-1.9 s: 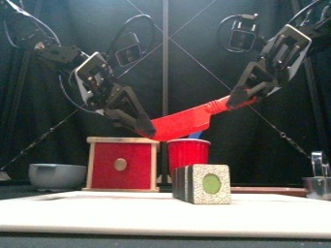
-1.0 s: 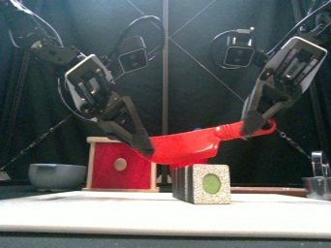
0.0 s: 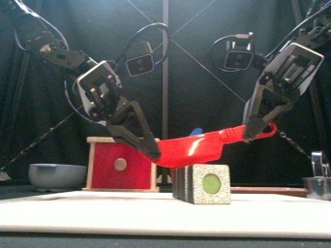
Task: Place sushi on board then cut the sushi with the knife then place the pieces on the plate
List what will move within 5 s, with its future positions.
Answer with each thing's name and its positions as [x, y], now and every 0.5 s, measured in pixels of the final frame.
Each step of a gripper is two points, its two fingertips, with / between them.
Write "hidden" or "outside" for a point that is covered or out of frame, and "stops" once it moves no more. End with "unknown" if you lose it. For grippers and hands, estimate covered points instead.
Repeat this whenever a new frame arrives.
red plastic knife: [203, 146] [203, 146] [204, 145] [205, 146] [205, 147] [206, 152] [206, 160] [207, 171] [205, 180] [204, 174] [205, 147]
left gripper: [158, 158]/[155, 156] [158, 157]/[155, 155] [158, 157]/[155, 154] [158, 156]/[155, 154] [158, 157]/[155, 155] [158, 160]/[154, 158] [158, 166]/[154, 164] [157, 175]/[154, 172] [156, 183]/[153, 180] [157, 180]/[154, 177] [158, 153]/[155, 151]
right gripper: [247, 138]/[247, 141] [247, 138]/[247, 141] [248, 139]/[248, 142] [249, 139]/[249, 142] [250, 142]/[250, 145] [251, 149]/[251, 152] [252, 159]/[252, 162] [253, 178]/[252, 178] [250, 186]/[249, 186] [247, 176]/[247, 178] [251, 146]/[251, 149]

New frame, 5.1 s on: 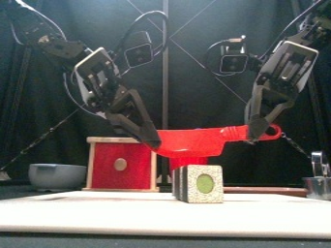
red plastic knife: [206, 141] [207, 147] [207, 151] [206, 166] [205, 175] [206, 177] [208, 161] [210, 139] [213, 133] [215, 141] [216, 150]
left gripper: [158, 147]/[155, 145] [157, 155]/[154, 153] [157, 160]/[153, 158] [155, 176]/[151, 174] [153, 185]/[150, 183] [154, 186]/[150, 183] [156, 165]/[153, 163] [158, 144]/[154, 142] [160, 139]/[155, 138] [160, 147]/[156, 145] [159, 155]/[155, 153]
right gripper: [252, 140]/[251, 143] [254, 143]/[254, 146] [255, 149]/[255, 152] [257, 165]/[256, 167] [257, 174]/[256, 176] [257, 179]/[255, 181] [258, 166]/[256, 168] [259, 141]/[257, 144] [264, 133]/[262, 137] [266, 141]/[264, 145] [269, 151]/[266, 154]

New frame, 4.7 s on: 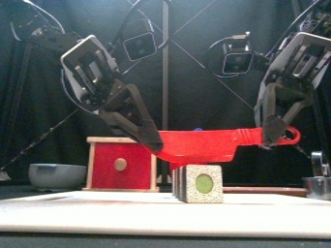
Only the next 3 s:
red plastic knife: [215, 144] [216, 153] [216, 162] [216, 171] [215, 176] [215, 171] [217, 130]
left gripper: [160, 150]/[156, 148] [158, 159]/[154, 157] [156, 169]/[152, 167] [152, 179]/[149, 176] [147, 186]/[144, 183] [145, 182]/[142, 179] [153, 137]/[149, 136]
right gripper: [267, 145]/[265, 148] [270, 155]/[267, 158] [272, 165]/[269, 167] [274, 175]/[270, 176] [274, 177]/[271, 179] [277, 171]/[273, 174] [276, 132]/[273, 136]

